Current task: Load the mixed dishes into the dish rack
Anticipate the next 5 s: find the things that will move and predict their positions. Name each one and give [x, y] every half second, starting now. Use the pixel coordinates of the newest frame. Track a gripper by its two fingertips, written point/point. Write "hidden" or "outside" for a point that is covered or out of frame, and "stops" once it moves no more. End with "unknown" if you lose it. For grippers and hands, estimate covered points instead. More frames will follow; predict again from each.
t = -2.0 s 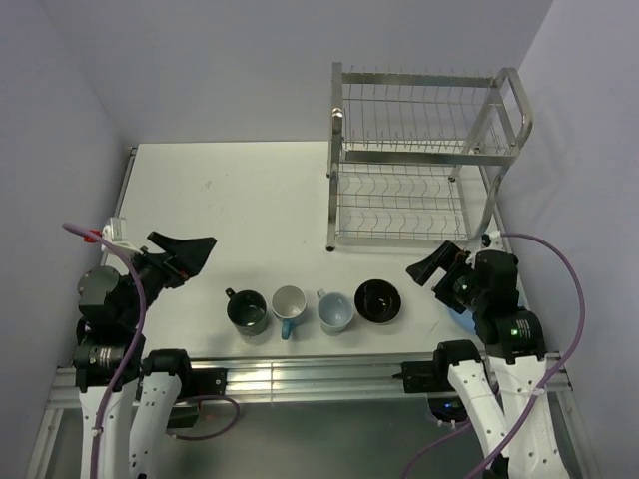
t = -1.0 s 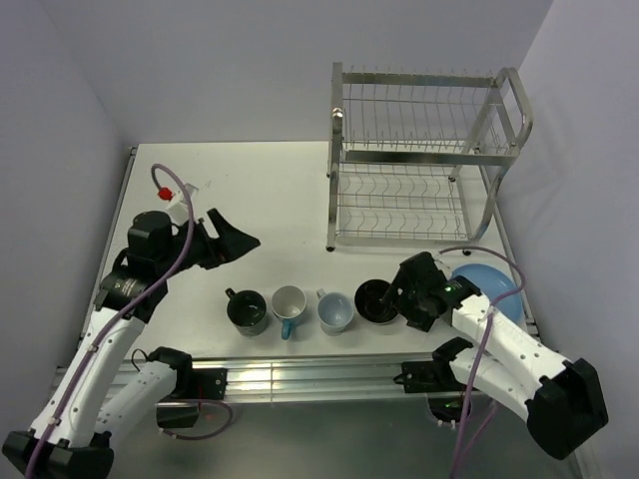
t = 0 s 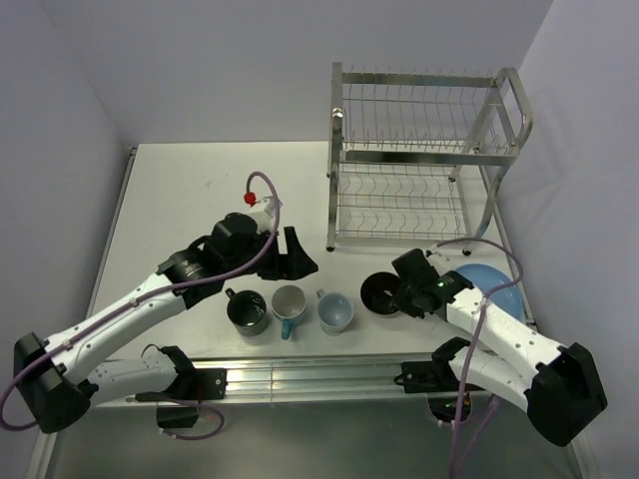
black and tan bowl: [383, 293] [380, 278] [365, 281] [357, 282] [339, 273] [340, 266] [340, 262] [340, 262] [353, 262] [370, 258] [386, 237]
robot's left gripper: [292, 266]/[316, 266] [327, 264]/[353, 268] [340, 271]/[357, 274] [341, 279]/[343, 280] [335, 270]/[337, 270] [342, 267]/[343, 267] [342, 266]/[343, 266] [339, 269]/[345, 263] [336, 268]/[344, 260] [303, 263]/[323, 256] [291, 263]/[314, 258]
robot's right gripper: [397, 305]/[400, 307] [397, 285]/[400, 286] [383, 285]/[386, 286] [369, 283]/[389, 285] [353, 295]/[379, 292] [339, 283]/[363, 277] [335, 277]/[356, 273] [331, 278]/[354, 274] [341, 277]/[364, 275] [360, 269]/[387, 269] [377, 243]/[403, 249]

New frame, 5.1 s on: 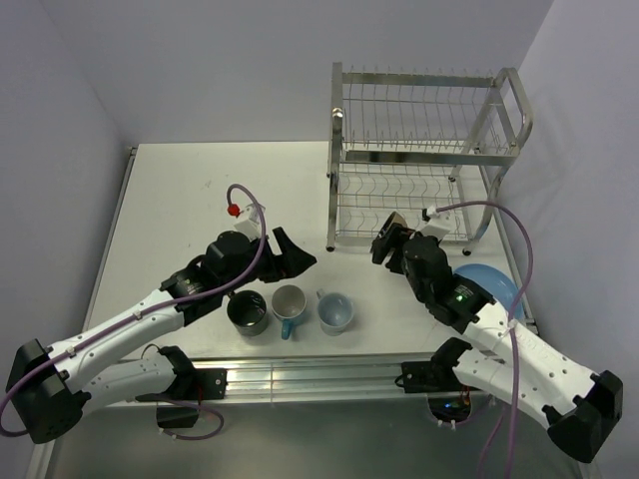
black and tan bowl: [389, 233] [380, 220] [380, 206] [376, 183] [374, 174] [375, 172] [366, 171] stops
robot's left gripper: [291, 263]/[314, 258] [291, 263]/[314, 261] [290, 263]/[313, 262] [291, 266]/[313, 266] [295, 266]/[316, 266] [293, 265]/[315, 266] [284, 265]/[307, 265] [280, 271]/[303, 270] [277, 275]/[301, 275] [266, 285]/[291, 284] [260, 287]/[283, 285]
robot's right gripper: [376, 241]/[401, 247] [371, 226]/[392, 234] [373, 210]/[392, 219] [367, 186]/[387, 192] [364, 179]/[386, 182] [364, 176]/[386, 176] [354, 177]/[377, 173] [354, 178]/[379, 175] [353, 181]/[381, 180] [361, 193]/[389, 198] [372, 216]/[399, 225]

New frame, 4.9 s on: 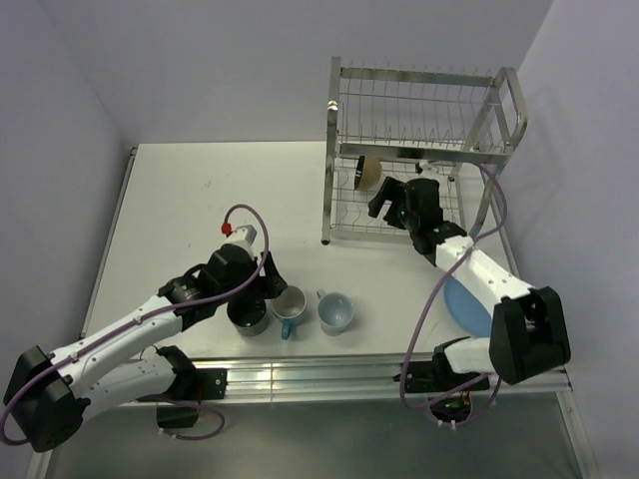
blue floral mug: [289, 307] [288, 307] [286, 300] [288, 275] [294, 262] [296, 258] [300, 259] [297, 259] [335, 251] [385, 230] [388, 209]
robot's left gripper: [260, 286]/[285, 284] [265, 288]/[281, 287] [273, 295]/[275, 295] [267, 249]/[268, 249] [280, 256]/[281, 256] [282, 245]/[282, 245] [284, 245]/[285, 245] [284, 246]/[285, 246] [261, 243]/[280, 241] [268, 262]/[290, 258] [278, 271]/[300, 269]
robot's right gripper: [371, 204]/[398, 213] [373, 238]/[397, 245] [357, 262]/[381, 268] [341, 270]/[355, 275] [322, 288]/[322, 291] [307, 291]/[304, 292] [305, 287]/[301, 287] [286, 282]/[286, 283] [313, 275]/[314, 275] [371, 247]/[375, 249] [377, 225]/[380, 227]

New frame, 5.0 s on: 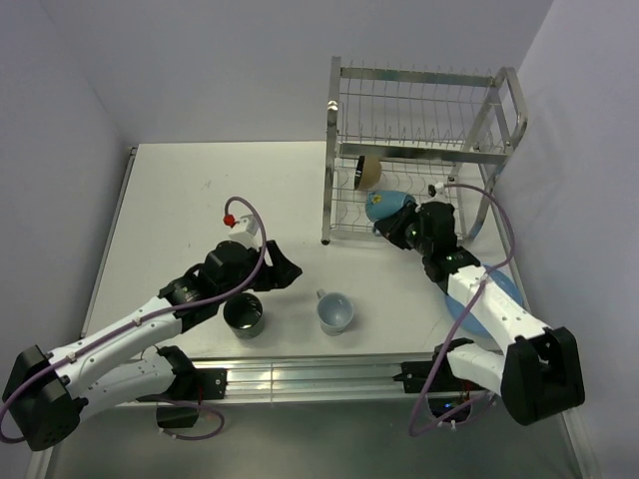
blue floral mug: [388, 208] [394, 186] [400, 179] [406, 177] stops
pale blue footed cup: [334, 312] [334, 312] [334, 312] [334, 312] [334, 312] [334, 312] [334, 312] [334, 312] [329, 317] [335, 300] [334, 280]
robot's left gripper: [279, 271]/[300, 270] [282, 273]/[303, 273] [290, 284]/[311, 285] [293, 287]/[314, 288] [298, 291]/[319, 293] [303, 291]/[324, 294] [306, 292]/[327, 295] [318, 304]/[329, 305] [318, 309]/[319, 309] [323, 292]/[323, 292] [322, 276]/[322, 276]
robot's right gripper: [377, 223]/[380, 225] [382, 200]/[385, 202] [389, 194]/[393, 196] [396, 192]/[400, 194] [400, 185]/[404, 187] [402, 184]/[408, 186] [391, 180]/[413, 189] [390, 202]/[411, 212] [395, 220]/[415, 233] [376, 249]/[394, 256] [368, 279]/[376, 283]

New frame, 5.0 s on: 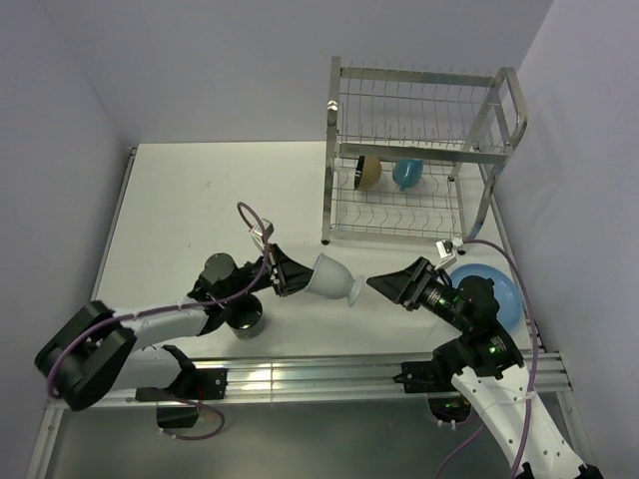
pale blue footed cup: [333, 279] [335, 270] [335, 264] [336, 260] [337, 257] [336, 252] [336, 257] [341, 258] [348, 242] [375, 225] [399, 210]
robot's left gripper: [322, 276]/[322, 276] [328, 275]/[328, 274] [326, 268]/[326, 267] [330, 262]/[330, 261] [334, 262]/[333, 261] [334, 258]/[334, 257] [344, 276]/[336, 253] [322, 297]/[317, 268] [309, 259]/[305, 246] [249, 257]/[273, 249] [231, 274]/[256, 264]
robot's right gripper: [368, 279]/[376, 283] [364, 280]/[365, 282] [363, 279]/[365, 280] [361, 273]/[360, 274] [361, 268]/[358, 268] [362, 259]/[359, 260] [363, 259]/[362, 259] [369, 262]/[369, 262] [370, 244]/[369, 245] [390, 216]/[390, 217] [404, 209]/[405, 210]

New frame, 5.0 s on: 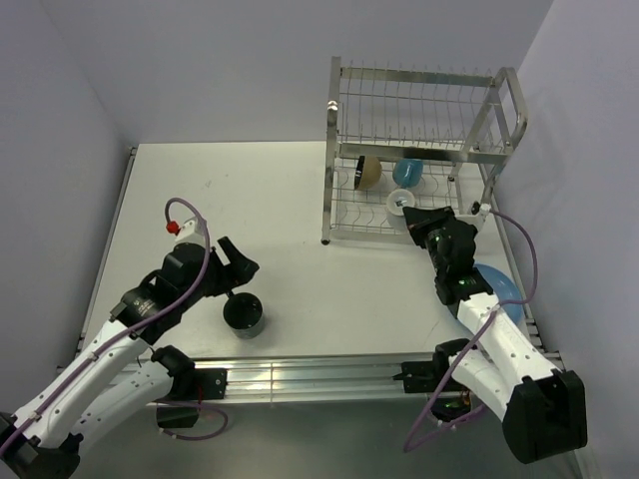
pale blue footed cup: [400, 210] [412, 204] [410, 210] stops
dark gray mug: [244, 314] [244, 314] [244, 314] [244, 314] [243, 313] [243, 309] [266, 294] [305, 297] [319, 311] [321, 317] [323, 319]
robot's left gripper: [231, 275]/[256, 265] [234, 280]/[258, 268] [236, 285]/[260, 274] [247, 294]/[270, 284] [251, 303]/[275, 293] [259, 303]/[264, 301] [275, 283]/[276, 283] [314, 301]/[314, 301] [314, 312]/[313, 312] [315, 316]/[315, 316] [318, 319]/[317, 319]
robot's right gripper: [407, 208]/[407, 209] [420, 200]/[420, 201] [418, 206]/[418, 207] [416, 194]/[417, 211] [418, 186]/[419, 203] [424, 207]/[426, 221] [400, 244]/[408, 253] [377, 270]/[380, 271] [369, 283]/[372, 279] [342, 296]/[345, 289] [320, 294]/[323, 291]

